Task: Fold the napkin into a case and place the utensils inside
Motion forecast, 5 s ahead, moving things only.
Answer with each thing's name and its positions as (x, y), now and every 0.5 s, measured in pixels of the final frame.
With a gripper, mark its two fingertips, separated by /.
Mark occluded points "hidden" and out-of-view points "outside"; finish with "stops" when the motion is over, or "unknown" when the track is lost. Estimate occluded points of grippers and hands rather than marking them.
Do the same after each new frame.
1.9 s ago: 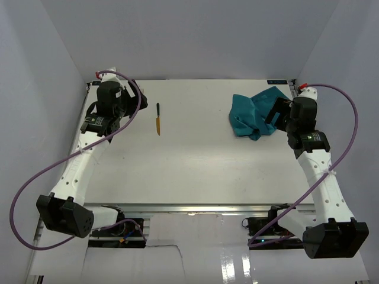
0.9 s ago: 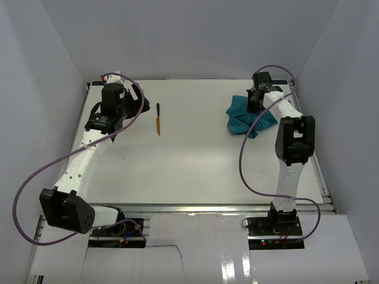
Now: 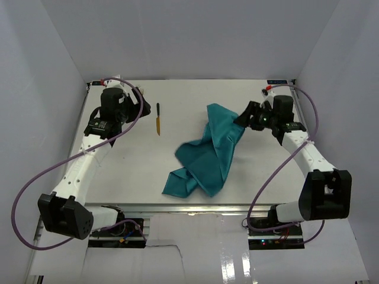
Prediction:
teal cloth napkin: (206, 154) (214, 166) (214, 166) (214, 166) (214, 166) (213, 165) (211, 165) (209, 164) (208, 141) (207, 109) (211, 94)
left gripper: (150, 112)/(137, 88) (183, 131)/(177, 108) (192, 156)/(193, 132) (189, 160)/(191, 145) (184, 160)/(187, 158) (183, 161)/(186, 158) (181, 161)/(184, 159) (179, 162)/(182, 159) (160, 135)/(162, 133) (133, 97)/(135, 94) (111, 70)/(111, 66)
right gripper: (234, 121)/(238, 124) (236, 139)/(249, 141) (235, 136)/(246, 136) (234, 131)/(244, 132) (230, 122)/(240, 123) (223, 113)/(232, 113) (221, 117)/(227, 117) (220, 120)/(224, 120) (246, 103)/(248, 105) (278, 80)/(279, 83) (321, 68)/(321, 72)

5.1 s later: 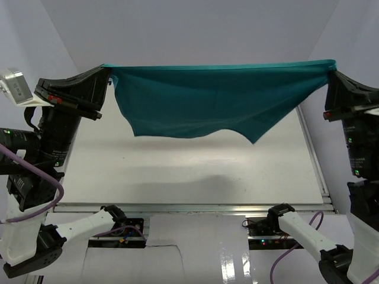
teal cloth napkin: (213, 98) (223, 146) (210, 155) (211, 143) (211, 143) (211, 151) (211, 153) stops
left gripper: (110, 71)/(109, 66) (157, 67)/(158, 63) (175, 105)/(177, 102) (170, 108)/(173, 106) (165, 118)/(168, 116) (165, 134)/(167, 132) (165, 144)/(167, 141) (163, 149)/(165, 146) (161, 155)/(163, 152) (161, 158)/(163, 156) (160, 159)/(163, 156)
right gripper: (330, 70)/(330, 74) (298, 67)/(298, 72) (257, 107)/(258, 110) (255, 105)/(256, 109) (259, 118)/(260, 122) (263, 138)/(264, 141) (263, 150)/(263, 153) (261, 158)/(262, 161) (260, 165)/(261, 168) stops

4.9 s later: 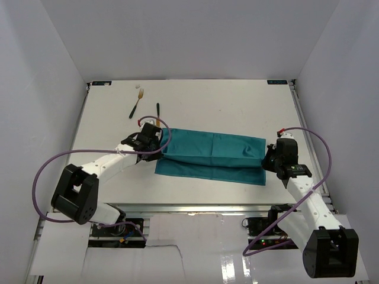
left gripper: (160, 157)/(163, 155) (160, 169)/(163, 163) (163, 163)/(157, 143) (182, 146)/(176, 123) (180, 154)/(173, 132) (179, 155)/(172, 132) (178, 156)/(170, 134) (174, 160)/(168, 138) (177, 146)/(170, 123) (186, 142)/(179, 118) (190, 144)/(183, 121)
right gripper: (262, 164)/(263, 167) (257, 173)/(261, 177) (255, 164)/(266, 173) (224, 163)/(239, 164) (226, 174)/(241, 174) (228, 173)/(242, 174) (231, 169)/(243, 169) (243, 171)/(254, 172) (249, 165)/(260, 167) stops

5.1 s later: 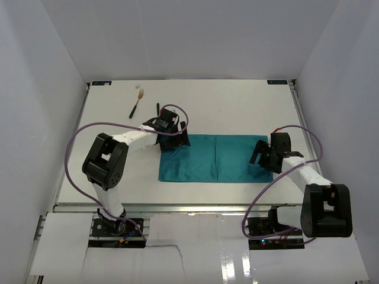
teal cloth napkin: (216, 159) (216, 159) (216, 159) (216, 159) (216, 159) (216, 159) (214, 158) (210, 158) (207, 158) (204, 158) (200, 159)
left gripper: (190, 145)/(184, 122) (188, 141)/(182, 118) (187, 135)/(180, 112) (186, 138)/(180, 115) (188, 141)/(181, 117) (190, 143)/(182, 119) (190, 144)/(183, 121) (190, 145)/(183, 122) (191, 146)/(183, 124) (190, 147)/(182, 125) (185, 144)/(176, 123)
right gripper: (250, 163)/(260, 165) (255, 161)/(265, 164) (261, 161)/(271, 164) (260, 165)/(269, 167) (262, 163)/(268, 165) (265, 161)/(267, 163) (252, 156)/(254, 158) (234, 150)/(236, 152) (215, 144)/(218, 146) (202, 146)/(204, 148) (197, 146)/(200, 147)

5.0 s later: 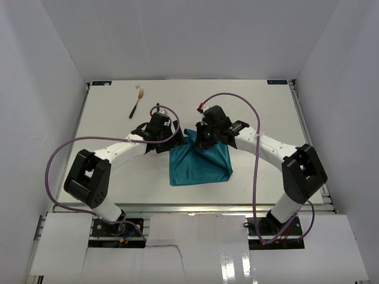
left gripper: (186, 143)/(176, 121) (171, 154)/(172, 149) (172, 158)/(173, 154) (172, 158)/(174, 154) (169, 155)/(171, 152) (170, 156)/(172, 152) (168, 153)/(171, 149) (168, 139)/(171, 134) (172, 142)/(176, 137) (173, 145)/(176, 141) (172, 146)/(175, 142)
right gripper: (197, 146)/(200, 147) (197, 146)/(200, 148) (193, 147)/(195, 148) (186, 152)/(188, 154) (184, 149)/(187, 151) (180, 152)/(183, 154) (179, 156)/(183, 157) (174, 161)/(186, 159) (179, 154)/(192, 150) (179, 153)/(190, 150) (176, 163)/(187, 159)

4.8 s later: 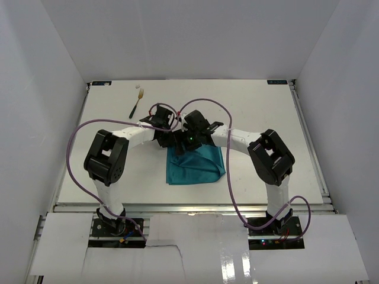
left gripper: (172, 146)/(175, 142) (172, 146)/(175, 142) (172, 146)/(175, 142) (172, 146)/(175, 142) (171, 146)/(175, 142) (171, 146)/(174, 142) (169, 146)/(174, 141) (171, 137)/(176, 133) stops
right gripper: (177, 154)/(188, 150) (174, 173)/(187, 168) (173, 179)/(190, 173) (183, 155)/(196, 150) (177, 150)/(189, 147) (176, 176)/(191, 169) (176, 182)/(193, 176) (193, 166)/(207, 164) (199, 157)/(210, 157) (205, 148)/(213, 149) (211, 140)/(216, 141)

